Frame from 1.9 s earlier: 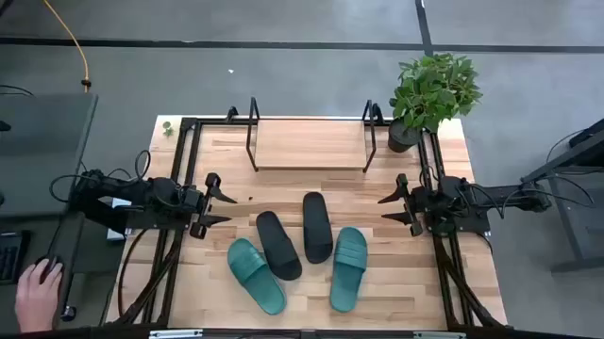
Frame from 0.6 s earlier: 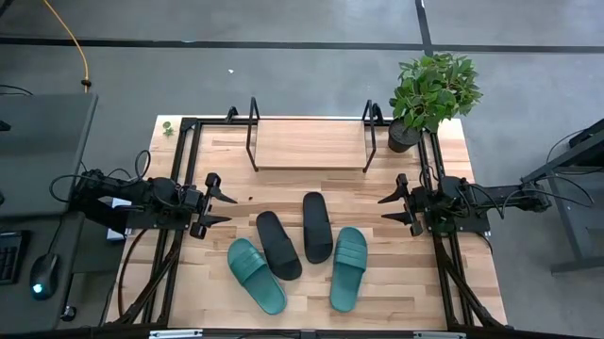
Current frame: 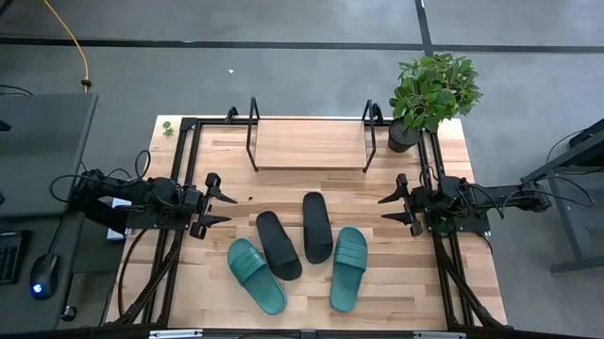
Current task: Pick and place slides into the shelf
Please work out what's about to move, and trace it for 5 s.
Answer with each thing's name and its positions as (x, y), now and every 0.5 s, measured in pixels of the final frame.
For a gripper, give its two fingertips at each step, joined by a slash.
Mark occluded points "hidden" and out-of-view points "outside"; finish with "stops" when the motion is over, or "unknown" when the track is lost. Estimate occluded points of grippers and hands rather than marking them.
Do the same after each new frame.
robot's left gripper: (236, 204)/(232, 219) (236, 204)/(232, 219) (236, 204)/(232, 219) (236, 204)/(232, 219) (236, 205)/(232, 219) (236, 205)/(232, 218) (237, 191)/(235, 204) (233, 179)/(232, 191) stops
robot's right gripper: (380, 216)/(377, 204) (380, 216)/(377, 204) (380, 216)/(377, 204) (380, 216)/(377, 204) (380, 216)/(377, 204) (380, 215)/(377, 204) (380, 215)/(377, 204) (378, 198)/(378, 186) (388, 195)/(386, 182) (383, 194)/(381, 180) (361, 207)/(361, 193)

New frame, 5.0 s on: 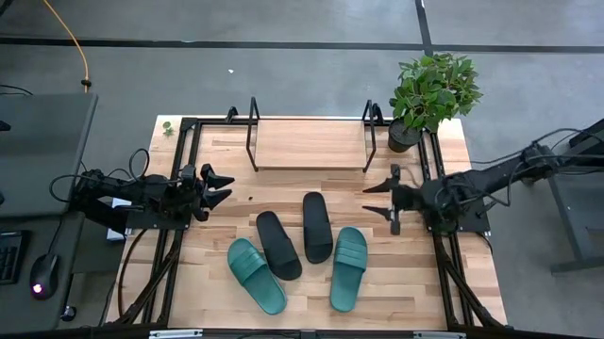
robot's right gripper: (361, 207)/(361, 193) (349, 225)/(352, 211) (342, 235)/(345, 222) (338, 252)/(341, 239) (334, 272)/(337, 259) (337, 280)/(340, 268) (340, 273)/(344, 263) (340, 269)/(343, 258) (349, 257)/(352, 248) (349, 254)/(353, 245) (351, 250)/(351, 250)

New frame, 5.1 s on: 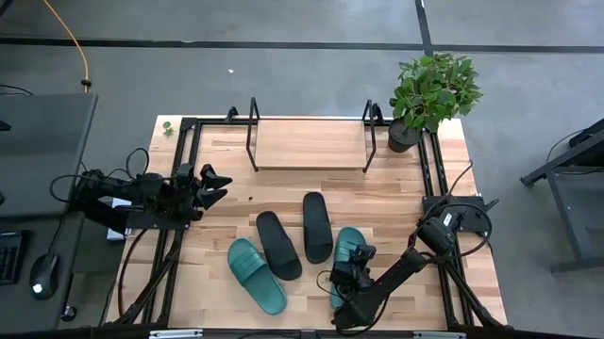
teal slide sandal: (348, 269) (346, 267) (343, 261) (338, 239) (340, 205) (354, 168) (343, 149) (332, 142) (321, 143) (319, 145) (330, 146)
robot's left gripper: (232, 181)/(228, 191) (232, 181)/(228, 191) (232, 181)/(229, 191) (233, 182)/(230, 193) (234, 182)/(232, 192) (224, 168)/(223, 180) (223, 165)/(224, 176) stops
robot's right gripper: (351, 250)/(351, 249) (350, 249)/(350, 249) (344, 240)/(344, 240) (339, 218)/(339, 218) (341, 185)/(341, 185) (356, 148)/(356, 148) (343, 125)/(343, 125) (332, 123)/(332, 123) (319, 127)/(319, 126) (317, 136)/(317, 136) (329, 137)/(329, 137)

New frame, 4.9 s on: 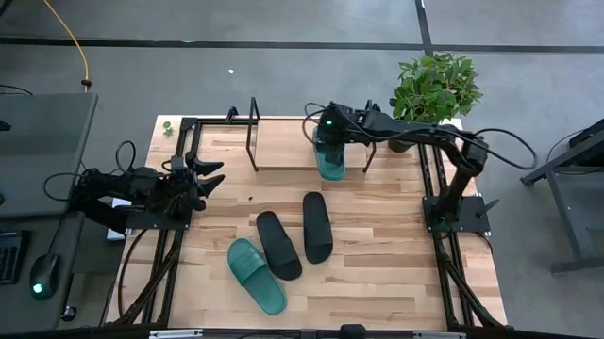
teal slide sandal: (328, 147) (336, 144) (343, 140) (348, 139) (350, 140) (351, 139) (351, 138) (348, 139) (341, 141) (337, 140) (333, 140)
robot's right gripper: (327, 136)/(327, 136) (340, 123)/(340, 123) (343, 118)/(343, 118) (350, 125)/(350, 125) (349, 124)/(349, 124) (349, 122)/(349, 122) (350, 121)/(350, 121) (347, 124)/(347, 124) (340, 125)/(340, 125) stops

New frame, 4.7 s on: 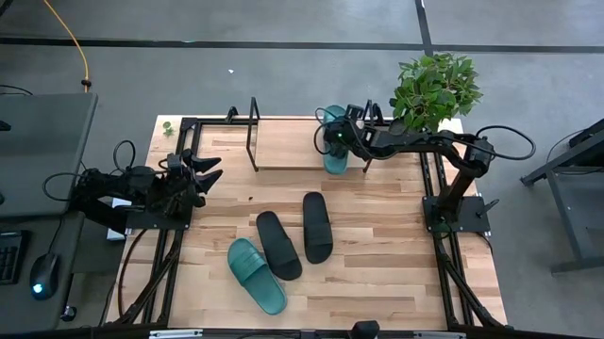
teal slide sandal: (336, 139) (332, 140) (327, 141) (324, 141) stops
robot's right gripper: (336, 123)/(336, 123) (335, 123)/(335, 123) (328, 123)/(328, 123) (324, 124)/(324, 124) (322, 130)/(322, 130) (322, 129)/(323, 128) (320, 135)/(322, 128) (319, 137)/(322, 128) (318, 138)/(321, 128) (313, 144)/(315, 134) (300, 180)/(301, 169)

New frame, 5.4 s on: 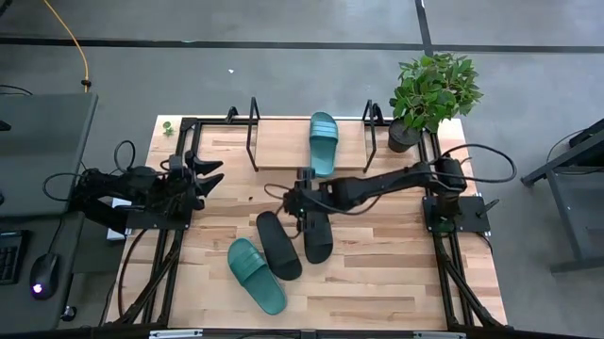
robot's left gripper: (223, 164)/(225, 175) (230, 190)/(230, 199) (232, 204)/(230, 213) (231, 210)/(230, 218) (235, 226)/(233, 235) (240, 237)/(239, 247) (245, 246)/(244, 256) (249, 254)/(247, 263) (248, 257)/(247, 264) (247, 261)/(247, 261) (247, 265)/(247, 266)
robot's right gripper: (291, 202)/(291, 191) (291, 206)/(292, 194) (288, 213)/(288, 201) (287, 216)/(288, 204) (284, 220)/(285, 208) (282, 226)/(283, 213) (280, 239)/(280, 226) (278, 244)/(279, 231) stops

